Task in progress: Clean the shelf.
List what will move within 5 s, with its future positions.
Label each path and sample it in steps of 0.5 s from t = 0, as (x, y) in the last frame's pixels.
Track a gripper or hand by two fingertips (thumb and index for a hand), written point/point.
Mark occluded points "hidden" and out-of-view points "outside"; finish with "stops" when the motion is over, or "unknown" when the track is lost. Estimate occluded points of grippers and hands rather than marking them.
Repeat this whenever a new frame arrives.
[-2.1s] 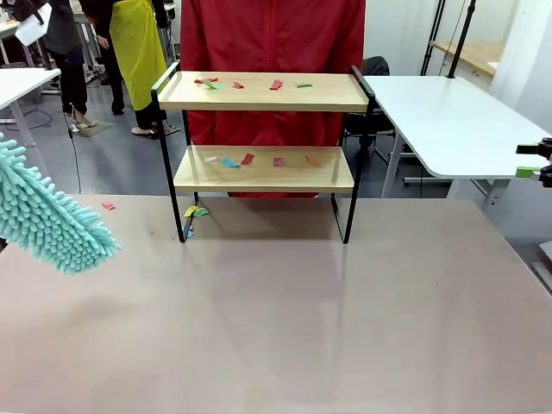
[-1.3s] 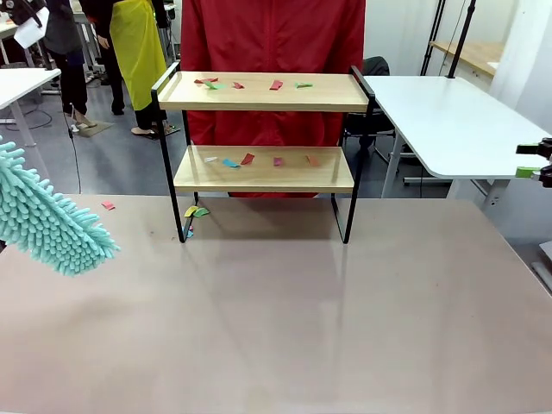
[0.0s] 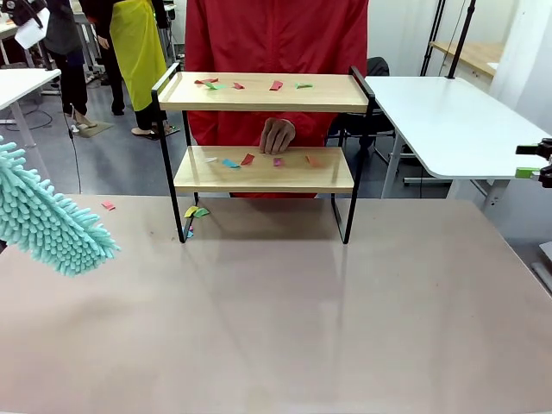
turquoise fluffy duster: (41, 213) (41, 213) (52, 214) (63, 215) (106, 205) (172, 187) (237, 168) (264, 155) (282, 143) (299, 138) (312, 144)
robot's left gripper: outside outside outside outside outside (97, 197)/(96, 191) (153, 193)/(150, 189) (211, 187)/(206, 185) (260, 163)/(253, 162) (292, 154)/(285, 153) (324, 169)/(317, 168)

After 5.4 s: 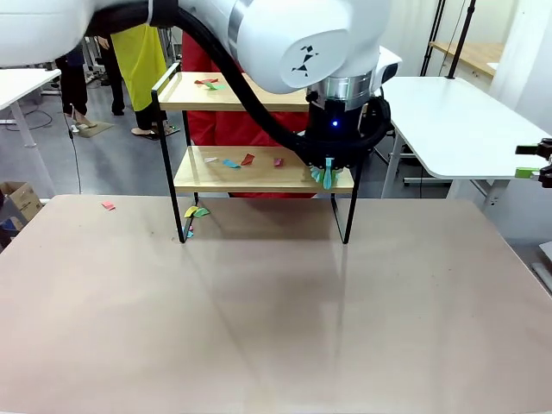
turquoise fluffy duster: (323, 148) (324, 153) (320, 154) (300, 159) (264, 165) (225, 167) (197, 167) (188, 165) (179, 164) (185, 155) (207, 148)
white paper scrap: (210, 160) (210, 160) (210, 160) (210, 160) (207, 160) (183, 162) (156, 162) hidden hidden (166, 203) (166, 203)
blue paper scrap: (230, 163) (230, 163) (230, 163) (230, 163) (230, 163) hidden hidden hidden (166, 236) stops
red paper scrap: (248, 159) (248, 159) (248, 159) (248, 159) hidden hidden hidden hidden (211, 213) stops
magenta paper scrap: (278, 161) (278, 161) (278, 161) (278, 161) hidden hidden hidden hidden (172, 223) stops
robot's left gripper: (333, 179)/(327, 178) (335, 185)/(328, 184) (330, 185)/(324, 185) (312, 194)/(305, 194) (270, 204)/(263, 204) (231, 208)/(224, 208) (182, 211)/(175, 211) (167, 209)/(160, 208) (176, 206)/(169, 206) (175, 192)/(168, 192) (183, 180)/(177, 179)

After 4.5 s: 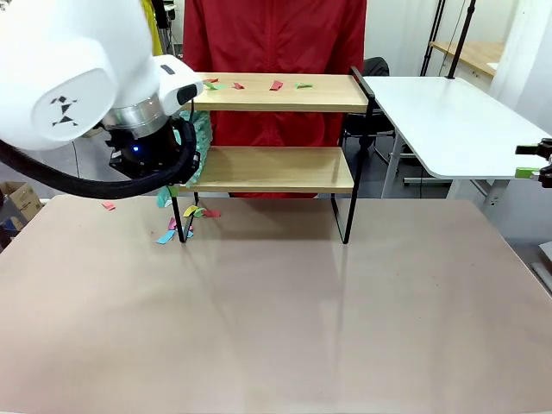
turquoise fluffy duster: (185, 155) (207, 148) (223, 154) (245, 155) (251, 186) (192, 218) (99, 244) (64, 273) (58, 281) stops
robot's left gripper: (175, 192)/(168, 192) (183, 180)/(177, 179) (165, 185)/(161, 183) (166, 187)/(164, 184) (139, 203)/(140, 198) (84, 185)/(88, 180) outside outside outside stops

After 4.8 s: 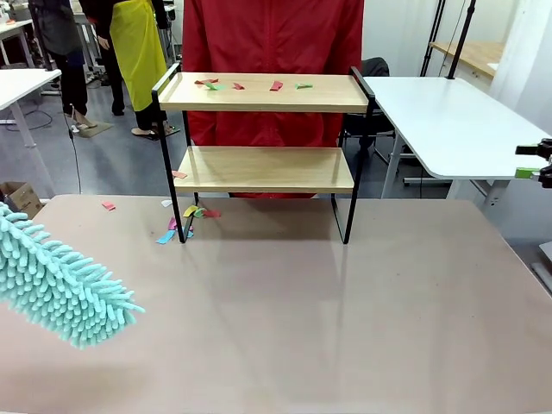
turquoise fluffy duster: (59, 280) (59, 280) (59, 280) (59, 280) (59, 280) (61, 278) (107, 232) (194, 127) (259, 36) hidden hidden
human hand: outside (290, 141)/(294, 149) (238, 45)/(240, 53) (241, 62)/(239, 69) (241, 69)/(238, 75) (241, 69)/(238, 75) (241, 69)/(238, 75) (241, 69)/(238, 75) outside outside outside
robot's left gripper: outside outside outside outside outside outside outside (40, 111)/(44, 106) (137, 8)/(137, 5) outside outside

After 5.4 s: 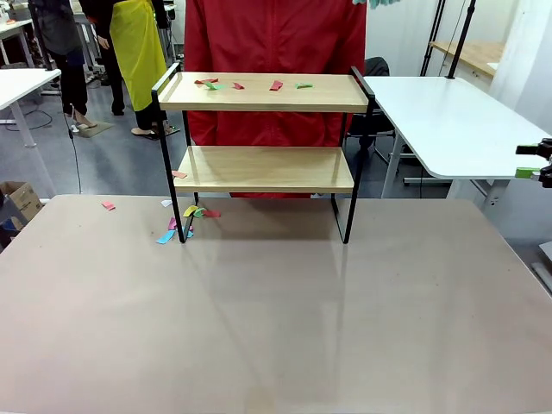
turquoise fluffy duster: (376, 1) (364, 17) (352, 41) (346, 54) (341, 68) (338, 74) (332, 74) (305, 73) (257, 74) (206, 77) (161, 80)
long red paper scrap: (206, 81) (206, 81) (206, 81) (206, 81) (206, 81) (206, 81) (206, 81) (206, 81) (200, 82) (189, 83) hidden
light green paper scrap: (214, 85) (214, 85) (214, 85) (214, 85) (214, 85) (214, 85) (214, 85) (214, 85) (203, 87) (182, 91) hidden
small red paper scrap: (238, 85) (238, 85) (238, 85) (238, 85) (238, 85) (238, 85) (238, 85) (235, 86) (214, 87) (173, 99) (149, 157)
pinkish red paper scrap: (276, 85) (276, 85) (276, 85) (276, 85) (276, 85) (276, 85) (276, 85) (264, 86) (228, 86) (193, 85) hidden
green paper scrap: (304, 85) (304, 85) (304, 85) (304, 85) (304, 85) (304, 85) (303, 85) (284, 86) (237, 87) (197, 87) hidden
robot's left gripper: outside (354, 27)/(344, 26) (372, 63)/(363, 63) (376, 73)/(367, 73) (370, 97)/(362, 97) (368, 102)/(360, 102) (356, 100)/(348, 100) (324, 104)/(317, 104) (271, 104)/(263, 104) (213, 109)/(206, 108) (160, 105)/(152, 103)

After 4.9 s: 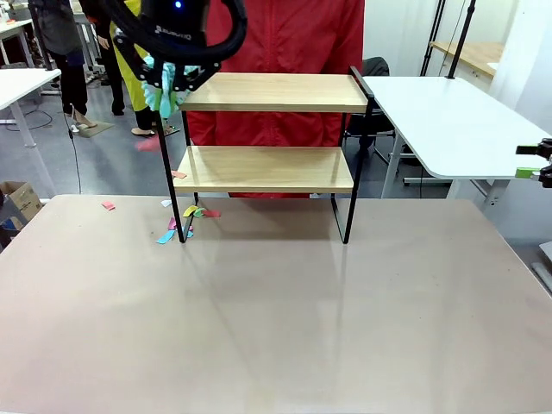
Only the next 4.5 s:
turquoise fluffy duster: (166, 80) (145, 77) (141, 77) (158, 71) (168, 26) (211, 29) (220, 77) (208, 135) (172, 212) (142, 264)
small red paper scrap: (148, 144) (150, 209) (150, 223) (150, 223) (150, 223) (150, 223) (150, 223) (150, 223) hidden (150, 223)
green paper scrap: hidden (171, 152) (180, 171) (180, 171) (180, 171) (180, 171) (180, 171) hidden (180, 171) (180, 171)
robot's left gripper: (167, 108)/(159, 106) (149, 96)/(140, 94) (149, 97)/(140, 95) (164, 84)/(155, 82) (146, 51)/(137, 50) (149, 66)/(144, 66) (106, 121)/(105, 119) (86, 115)/(87, 112) (50, 173)/(54, 169) (10, 224)/(15, 219)

